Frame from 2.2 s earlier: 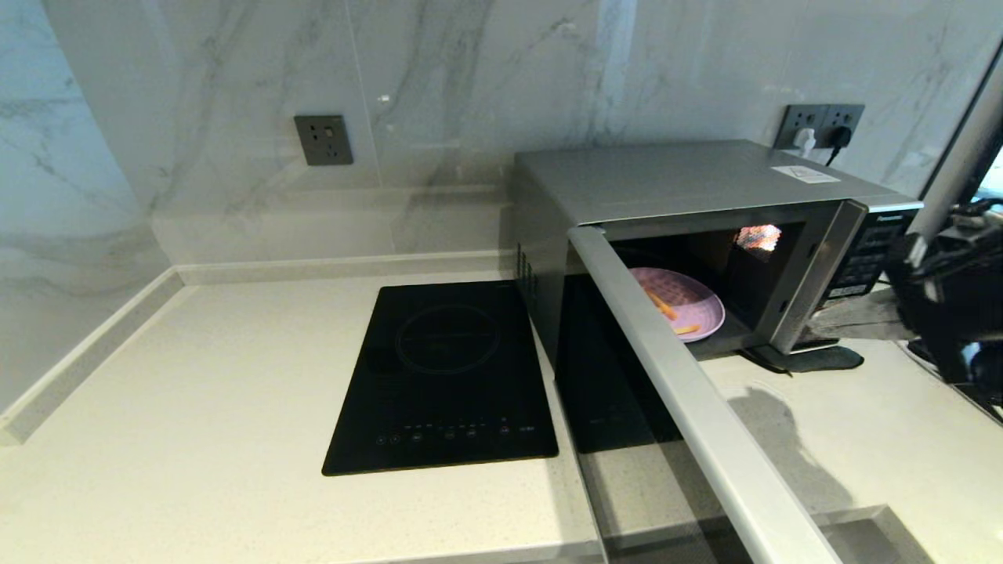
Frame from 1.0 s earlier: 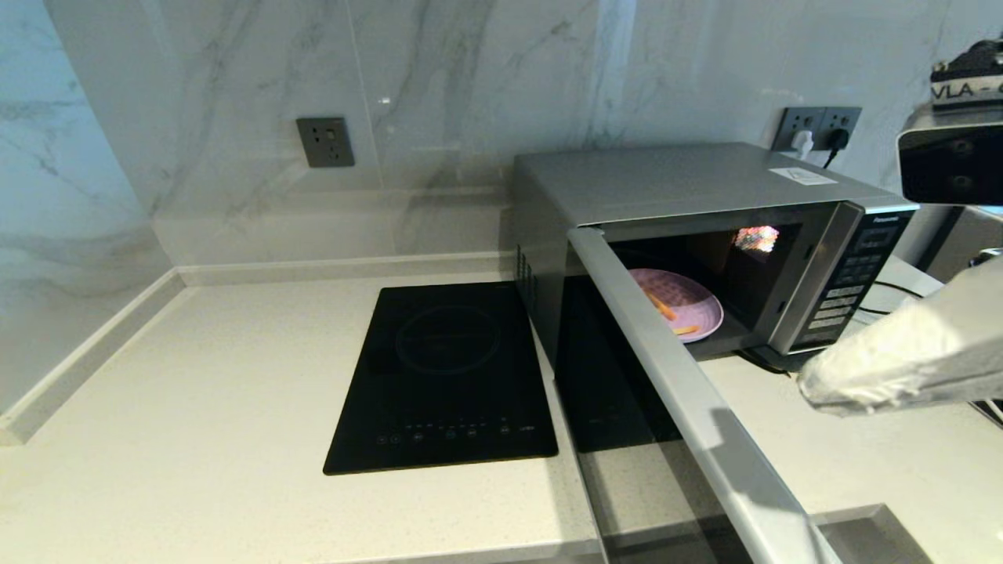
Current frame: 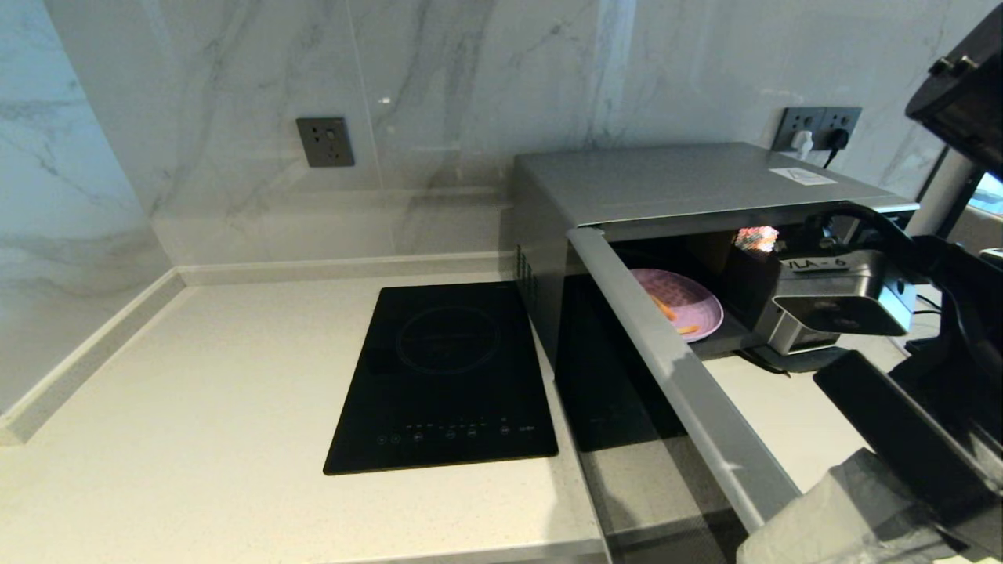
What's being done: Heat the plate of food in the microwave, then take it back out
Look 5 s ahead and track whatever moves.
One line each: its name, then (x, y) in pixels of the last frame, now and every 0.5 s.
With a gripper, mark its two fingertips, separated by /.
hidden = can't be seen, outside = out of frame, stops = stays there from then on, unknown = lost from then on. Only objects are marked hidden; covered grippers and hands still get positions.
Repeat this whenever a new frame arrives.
microwave door with dark glass window: (669, 448) (703, 444) (741, 435) (761, 419) (771, 389) (758, 346) (728, 313) (719, 308) (711, 304) stops
robot's right gripper: outside (784, 549)/(787, 550) (852, 473)/(855, 475) (877, 406)/(880, 408) (880, 353)/(883, 354) (866, 311)/(869, 312) (846, 272)/(848, 273) (821, 248)/(822, 249) (809, 239)/(810, 240) (800, 233)/(802, 234) (802, 233)/(804, 234)

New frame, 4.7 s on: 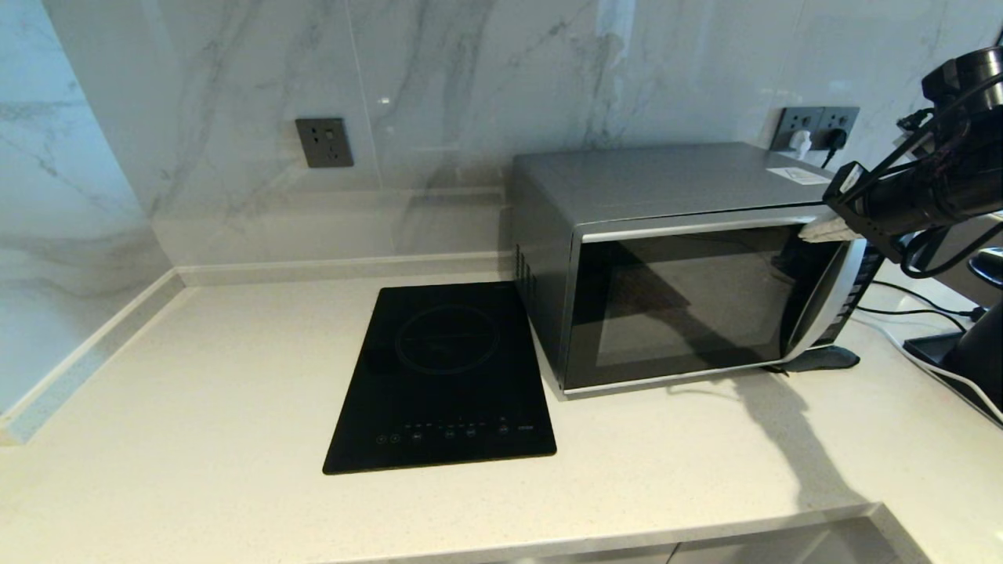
robot's right gripper: (801, 231)/(803, 232) (801, 233)/(802, 234) (800, 229)/(801, 230) (845, 229)/(846, 231) (927, 232)/(928, 233) (933, 285)/(934, 287) (906, 348)/(907, 349) (879, 352)/(880, 353) (841, 341)/(842, 342) (829, 335)/(830, 336) (824, 334)/(825, 335)

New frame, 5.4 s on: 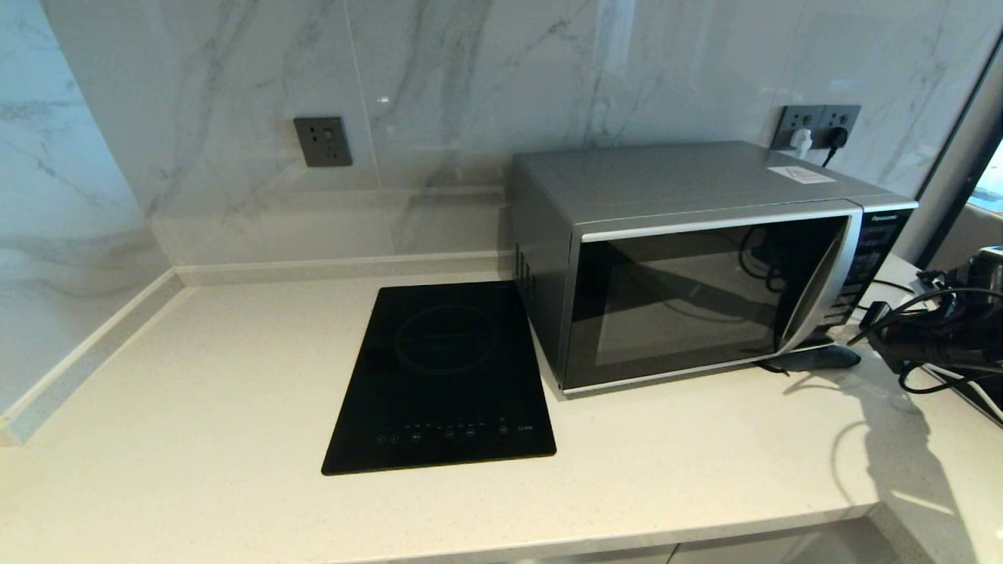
robot's right gripper: (825, 327)/(825, 328) (814, 326)/(815, 327) (810, 331)/(811, 332) (817, 326)/(817, 327) (858, 310)/(859, 311) (953, 329)/(954, 331) outside outside stops

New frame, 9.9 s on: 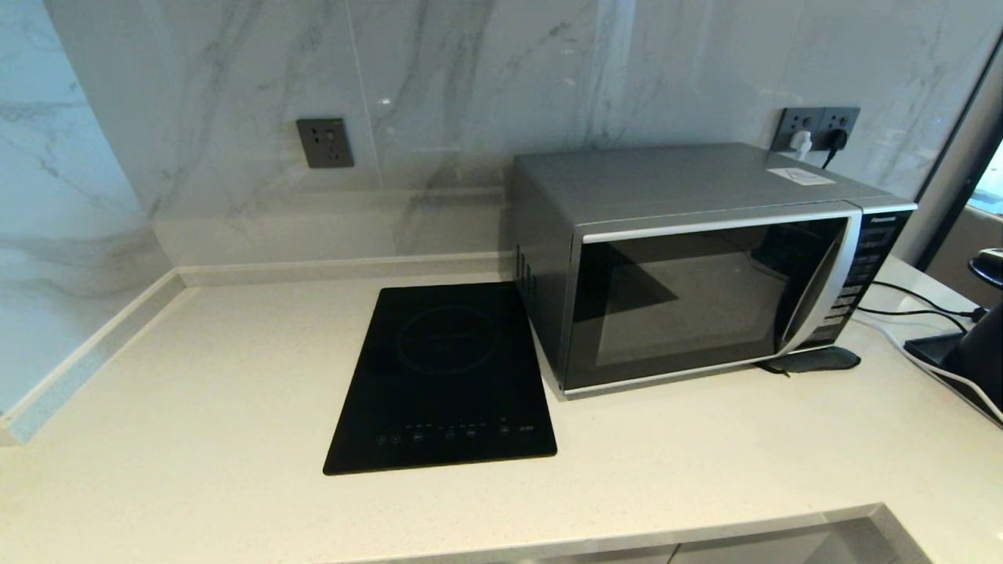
robot's right gripper: outside outside outside (892, 305)/(1000, 318) (830, 293)/(926, 310) (810, 288)/(898, 305) (817, 282)/(902, 300) (820, 283)/(903, 301) (829, 284)/(883, 296) (849, 292)/(859, 295) (858, 297)/(869, 299)

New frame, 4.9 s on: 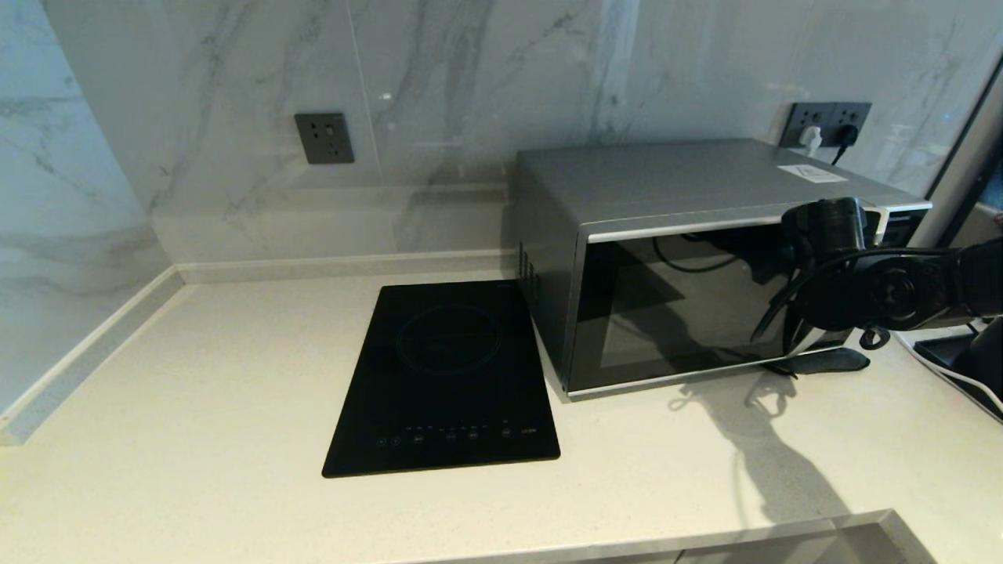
microwave door with dark glass window: (707, 298) (719, 305) (720, 307) (721, 307) (721, 307) (721, 307) (721, 307) (722, 308) (746, 328) (773, 388) (741, 437)
robot's right gripper: (854, 294)/(864, 297) (867, 305)/(879, 307) (846, 308)/(899, 318) (817, 303)/(901, 317) (845, 244)/(952, 254) (862, 139)/(943, 164) (839, 193)/(841, 194) (836, 206)/(838, 207) (851, 234)/(854, 235) (911, 272)/(914, 273) (982, 341)/(985, 343)

